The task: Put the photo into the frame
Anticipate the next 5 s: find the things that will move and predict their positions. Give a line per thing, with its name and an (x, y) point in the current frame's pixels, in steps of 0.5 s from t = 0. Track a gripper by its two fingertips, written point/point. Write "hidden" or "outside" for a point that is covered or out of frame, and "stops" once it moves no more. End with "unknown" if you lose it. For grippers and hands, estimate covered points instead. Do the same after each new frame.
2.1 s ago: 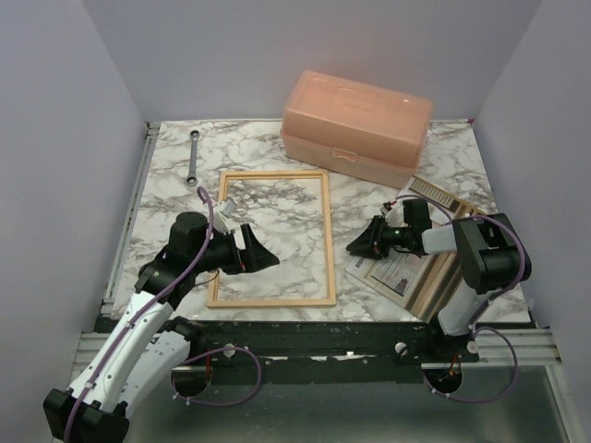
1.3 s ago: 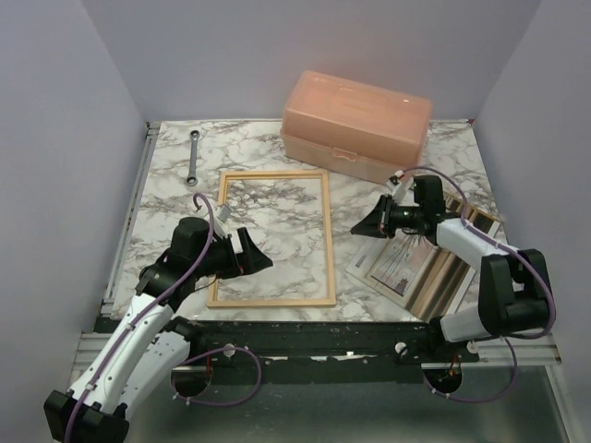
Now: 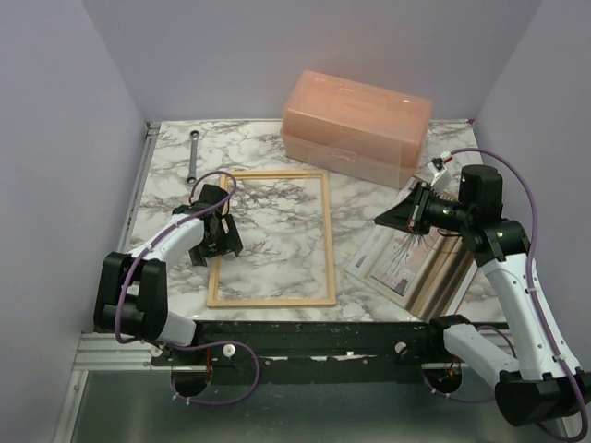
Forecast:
wooden picture frame: (272, 236) (274, 235) (280, 236) (285, 237) (301, 244) (317, 250) (320, 247) stops
clear plastic pane: (345, 221) (338, 210) (333, 203) (336, 204) (338, 201) (338, 200) (339, 208) (341, 217) (336, 219) (335, 223) (337, 230)
robot's left gripper: (207, 263)/(235, 253) (216, 267)/(230, 263) (223, 270)/(229, 268) (229, 271)/(235, 269) (238, 269)/(243, 267) (255, 273)/(260, 272) (260, 274)/(265, 274) (262, 277)/(267, 276) (253, 278)/(273, 276) (251, 282)/(272, 279) (265, 276)/(268, 276)
robot's right gripper: (378, 218)/(378, 219) (369, 206)/(369, 207) (364, 199)/(364, 199) (367, 200)/(367, 200) (370, 197)/(370, 198) (369, 192)/(369, 193) (372, 208)/(372, 208) (375, 216)/(375, 217) (369, 215)/(369, 215) (368, 222)/(368, 222) (374, 230)/(374, 230)

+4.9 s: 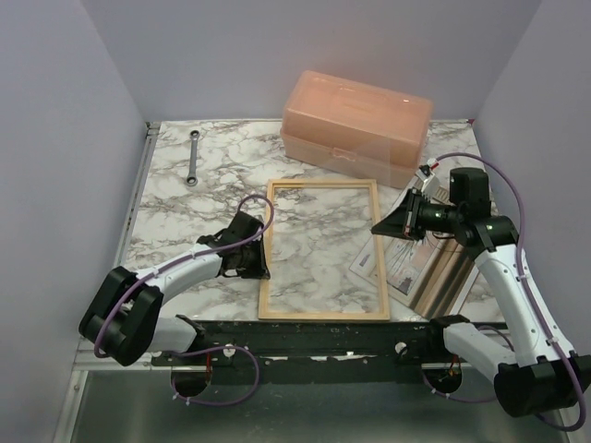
clear plastic pane: (338, 230) (335, 232) (333, 233) (332, 234) (330, 234) (328, 234) (327, 235) (322, 240) (318, 240) stops
robot's left gripper: (265, 276)/(268, 275) (264, 277)/(267, 277) (254, 285)/(265, 284) (249, 284)/(259, 282) (249, 283)/(255, 282) (251, 279)/(257, 278) (255, 278)/(261, 277) (256, 278)/(260, 278) stops
robot's right gripper: (374, 228)/(374, 229) (372, 230)/(372, 230) (367, 228)/(367, 228) (370, 233)/(370, 233) (366, 229)/(367, 229) (364, 230)/(364, 230) (363, 230)/(363, 231) (358, 235)/(358, 235) (351, 236)/(351, 236) (350, 225)/(350, 226) (351, 225)/(351, 225)

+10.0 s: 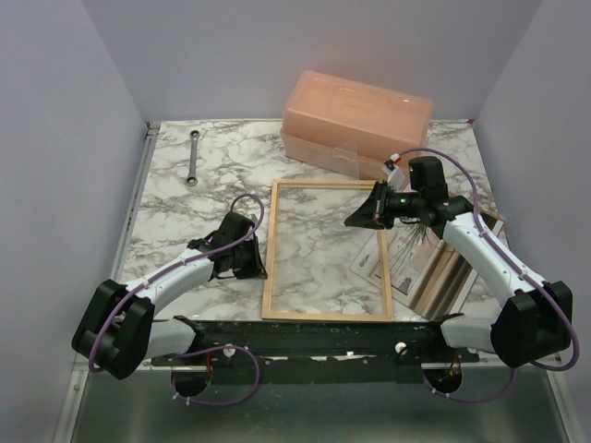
clear plastic pane: (316, 234) (317, 235) (316, 232) (316, 233) (319, 236) (323, 242) (326, 245) (325, 244) (321, 239) stops
robot's right gripper: (346, 222)/(347, 223) (346, 226)/(347, 226) (344, 220)/(344, 220) (344, 221)/(345, 221) (349, 225)/(349, 226) (359, 236)/(359, 236) (364, 241)/(364, 241) (359, 238)/(360, 238) (352, 231)/(353, 231) (348, 225)/(348, 225) (348, 225)/(349, 225)

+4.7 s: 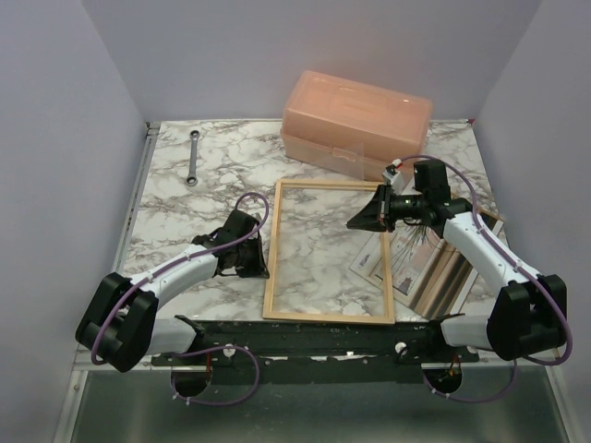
clear plastic pane: (319, 235) (321, 237) (322, 240) (323, 241) (326, 243) (328, 247) stops
robot's right gripper: (348, 225)/(348, 225) (348, 223)/(349, 223) (349, 226)/(349, 227) (354, 235)/(354, 236) (360, 236)/(361, 236) (363, 241)/(363, 241) (364, 242)/(364, 242) (360, 240)/(364, 242) (353, 239)/(370, 244) (350, 240)/(373, 246) (356, 245)/(384, 250)

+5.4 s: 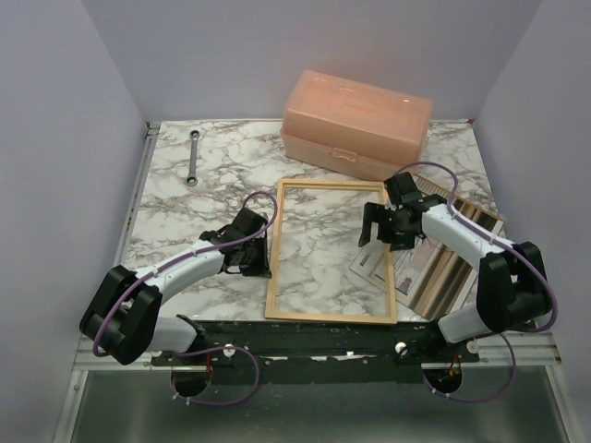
wooden picture frame: (331, 249) (331, 249) (331, 249) (332, 249) (332, 249) (332, 249) (332, 249) (329, 249) (322, 250) (314, 253) (311, 254)
clear plastic pane: (331, 249) (331, 249) (331, 249) (332, 249) (332, 249) (332, 249) (332, 249) (329, 249) (322, 250) (314, 253) (311, 254)
robot's left gripper: (269, 275)/(270, 275) (263, 279)/(264, 278) (261, 279)/(263, 279) (266, 280)/(267, 280) (266, 280)/(267, 280) (267, 279)/(268, 279) (267, 279)/(267, 279) (264, 280)/(264, 280) (244, 284)/(261, 284) (233, 288)/(255, 288) (243, 276)/(268, 275)
robot's right gripper: (361, 243)/(390, 248) (370, 242)/(399, 247) (364, 247)/(390, 253) (360, 247)/(385, 253) (359, 245)/(382, 252) (344, 236)/(361, 244) (373, 245)/(395, 252) (381, 252)/(388, 254) (378, 250)/(383, 251) (371, 248)/(374, 249) (371, 245)/(371, 245)

